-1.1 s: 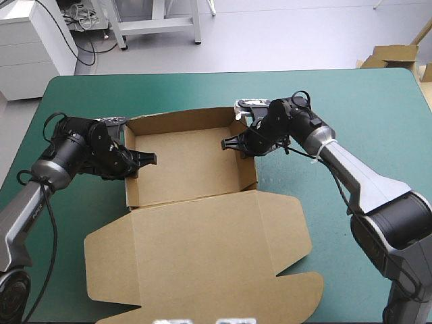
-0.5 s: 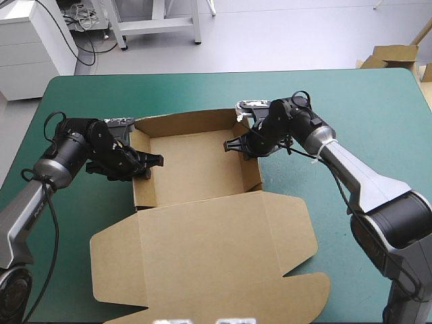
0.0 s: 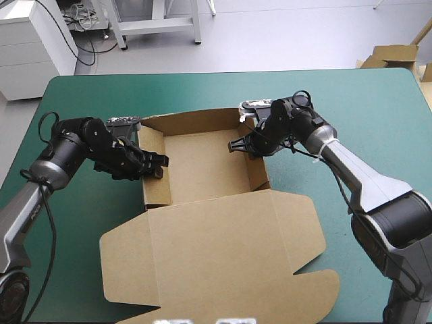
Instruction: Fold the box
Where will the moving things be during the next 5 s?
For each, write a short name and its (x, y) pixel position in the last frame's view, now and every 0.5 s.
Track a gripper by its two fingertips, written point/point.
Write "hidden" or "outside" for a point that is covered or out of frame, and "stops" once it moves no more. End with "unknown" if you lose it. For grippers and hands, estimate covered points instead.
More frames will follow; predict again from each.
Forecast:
brown cardboard box: (214, 218) (215, 219) (214, 218) (204, 219) (207, 219) (226, 218) (232, 217) (235, 215) stops
left gripper: (162, 173)/(153, 175) (163, 173)/(154, 175) (153, 172)/(145, 174) (140, 172)/(133, 173) (146, 172)/(139, 172) (172, 167)/(164, 167) (184, 154)/(176, 156) (193, 139)/(185, 143) (202, 124)/(193, 130) (147, 94)/(150, 114) (117, 165)/(121, 190)
right gripper: (250, 155)/(257, 155) (250, 155)/(257, 155) (251, 156)/(258, 155) (246, 156)/(253, 156) (253, 158)/(259, 157) (275, 159)/(282, 158) (277, 154)/(285, 154) (275, 148)/(282, 148) (272, 142)/(280, 142) (286, 138)/(294, 138) (286, 150)/(294, 149)

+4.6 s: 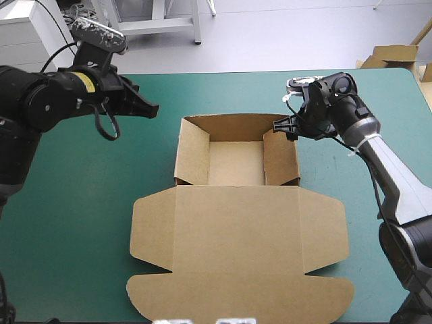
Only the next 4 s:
brown cardboard box: (238, 213) (237, 214) (268, 202) (339, 187) (379, 185) (383, 185) stops
left gripper: (138, 90)/(143, 111) (114, 176)/(117, 202) (99, 245)/(101, 272) (97, 268)/(99, 295) (98, 269)/(99, 296) (98, 269)/(99, 296) (99, 269)/(100, 296) (92, 267)/(54, 281) (88, 267)/(27, 271)
right gripper: (288, 138)/(296, 138) (286, 152)/(294, 151) (322, 146)/(329, 146) outside outside outside outside outside (375, 250)/(427, 252)

